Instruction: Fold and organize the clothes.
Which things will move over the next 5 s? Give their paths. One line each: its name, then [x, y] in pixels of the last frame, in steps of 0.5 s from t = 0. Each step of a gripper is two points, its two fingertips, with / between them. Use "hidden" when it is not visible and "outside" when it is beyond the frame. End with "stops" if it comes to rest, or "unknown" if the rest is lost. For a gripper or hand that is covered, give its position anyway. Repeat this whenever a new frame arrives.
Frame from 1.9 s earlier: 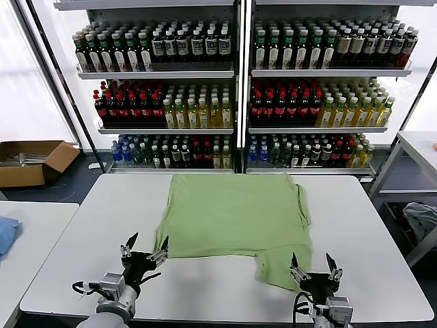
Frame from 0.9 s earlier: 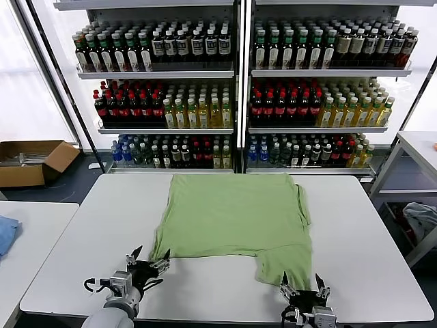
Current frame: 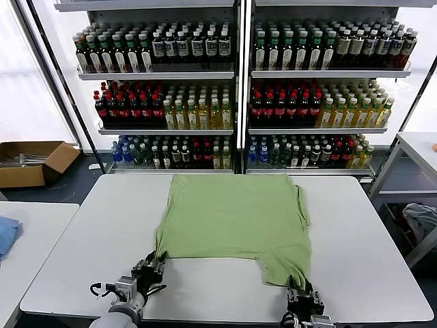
green polo shirt: [236, 221] [236, 222] [235, 215] [235, 206] [235, 203] stops
robot's left gripper: [154, 255]/[164, 257] [158, 256]/[159, 256] [158, 236]/[159, 236] [164, 216]/[165, 216] [169, 210]/[171, 210] [170, 200]/[172, 200] [160, 199]/[175, 200] [151, 210]/[175, 212] [149, 215]/[173, 218] [151, 218]/[173, 220] [157, 220]/[166, 221]
robot's right gripper: [304, 286]/[295, 285] [301, 274]/[299, 274] [306, 242]/[304, 242] [303, 211]/[301, 211] [294, 200]/[292, 200] [290, 194]/[287, 194] [298, 195]/[280, 193] [316, 212]/[290, 210] [320, 222]/[293, 220] [316, 227]/[292, 225] [306, 231]/[297, 230]

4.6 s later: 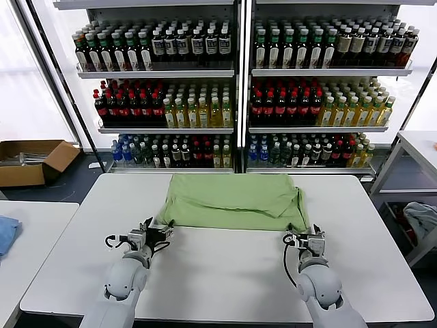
green polo shirt: [234, 202] [234, 202] [233, 205] [233, 219] [237, 242] [237, 247] stops
robot's left gripper: [151, 218]/[172, 221] [158, 221]/[165, 221] [161, 224]/[162, 224] [153, 235]/[154, 235] [151, 274]/[152, 274] [145, 271]/[160, 274] [141, 251]/[169, 256] [152, 227]/[178, 232] [159, 205]/[182, 209] [160, 197]/[181, 201] [161, 202]/[182, 205]
robot's right gripper: [315, 227]/[293, 225] [304, 232]/[298, 232] [303, 233]/[301, 233] [309, 251]/[307, 251] [321, 283]/[316, 283] [341, 271]/[316, 270] [337, 248]/[307, 247] [318, 213]/[291, 213] [299, 187]/[275, 187] [291, 182]/[269, 181] [288, 188]/[267, 187]

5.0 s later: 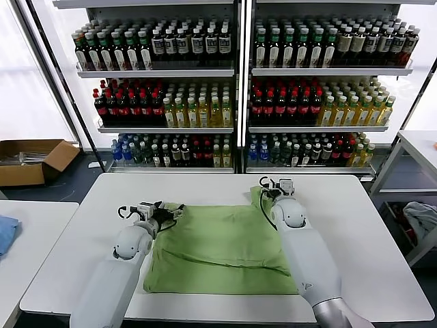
green polo shirt: [237, 247] [237, 248] [237, 248] [237, 248] [236, 248] [236, 252] [236, 258] [236, 264] stops
robot's left gripper: [161, 202]/[182, 205] [165, 205]/[181, 208] [170, 212]/[174, 212] [171, 210]/[173, 210] [170, 204]/[171, 204] [169, 208]/[170, 208] [170, 230]/[172, 230] [168, 240]/[169, 241] [170, 238]/[172, 238] [160, 231]/[176, 235] [145, 242]/[172, 245]
robot's right gripper: [288, 188]/[267, 187] [286, 193]/[267, 192] [280, 196]/[273, 195] [276, 194]/[274, 194] [280, 183]/[278, 182] [293, 195]/[291, 195] [303, 222]/[301, 222] [312, 233]/[310, 233] [309, 245]/[308, 245] [315, 248]/[305, 247] [338, 222]/[308, 219]

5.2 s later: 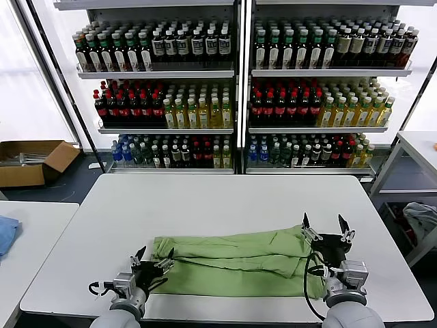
green polo shirt: [237, 264] [238, 264] [202, 260] [165, 256] [128, 251] [145, 253] [151, 253] [159, 255] [163, 255] stops
robot's left gripper: [145, 247]/[171, 249] [153, 256]/[167, 256] [149, 251]/[150, 251] [57, 226]/[59, 226] [71, 218]/[74, 218] [142, 228]/[144, 228] [170, 232]/[172, 233] [185, 240]/[186, 240] [205, 255]/[218, 259] [188, 229]/[213, 235] [130, 222]/[156, 224]
robot's right gripper: [340, 216]/[307, 214] [341, 211]/[308, 209] [341, 207]/[307, 205] [340, 203]/[306, 201] [347, 206]/[312, 203] [355, 217]/[320, 213] [352, 225]/[317, 221] [347, 230]/[313, 227] [347, 231]/[313, 227] [343, 229]/[309, 226] [338, 222]/[305, 220]

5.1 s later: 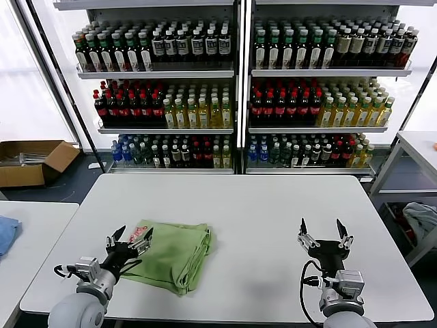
green polo shirt: [163, 256] [163, 256] [164, 256] [168, 256] [129, 247] [98, 239] [98, 235] [160, 240] [178, 242] [183, 245] [183, 245]
robot's left gripper: [127, 225]/[152, 227] [121, 238]/[145, 238] [125, 243]/[145, 244] [137, 245]/[143, 245] [120, 237]/[122, 237] [33, 219]/[36, 219] [96, 212]/[98, 212] [183, 230]/[185, 231] [201, 220]/[211, 223] [164, 213]/[190, 216] [133, 217]/[162, 219]
robot's right gripper: [338, 222]/[305, 220] [337, 224]/[303, 222] [336, 225]/[302, 223] [336, 224]/[302, 222] [336, 220]/[303, 219] [336, 220]/[303, 218] [344, 226]/[310, 223] [345, 234]/[311, 231] [330, 236]/[297, 234] [278, 234]/[252, 231] [242, 242]/[219, 239]

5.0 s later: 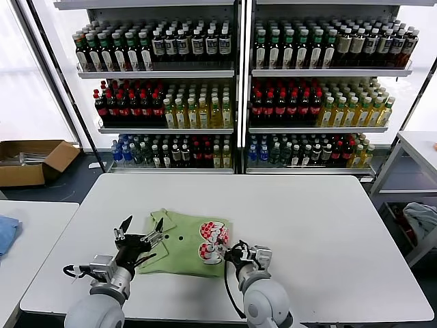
green polo shirt: [183, 245] [183, 245] [206, 241] [229, 237] [248, 234] stops
robot's left gripper: [133, 217]/[162, 219] [126, 219]/[155, 220] [126, 222]/[156, 222] [134, 222]/[164, 223] [140, 227]/[169, 228] [144, 232]/[172, 234] [143, 234]/[171, 236] [136, 224]/[167, 225] [131, 221]/[161, 222] [123, 220]/[154, 219] [128, 222]/[159, 222]
robot's right gripper: [242, 242]/[219, 239] [226, 246]/[215, 245] [232, 242]/[230, 242] [279, 229]/[277, 230] [292, 222]/[275, 222] [285, 235]/[261, 231] [284, 235]/[261, 229] [327, 214]/[297, 214] [352, 222]/[319, 222] [365, 218]/[330, 219] [366, 225]/[330, 226]

